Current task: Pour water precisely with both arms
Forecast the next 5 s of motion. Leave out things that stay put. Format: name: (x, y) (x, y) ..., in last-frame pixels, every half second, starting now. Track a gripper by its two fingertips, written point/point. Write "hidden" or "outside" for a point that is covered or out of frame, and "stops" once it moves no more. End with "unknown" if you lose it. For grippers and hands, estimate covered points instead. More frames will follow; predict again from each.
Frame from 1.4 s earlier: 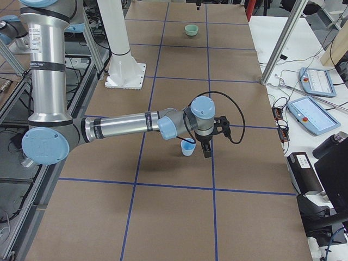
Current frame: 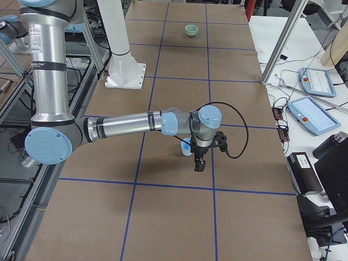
robot's right gripper: (193, 153)/(197, 170) (187, 156)/(190, 173) (187, 156)/(190, 174) (187, 155)/(191, 173) (187, 155)/(191, 172) (187, 154)/(191, 172) (188, 154)/(191, 171) (188, 154)/(191, 172) (188, 154)/(191, 171) (188, 153)/(191, 171) (186, 155)/(189, 173)

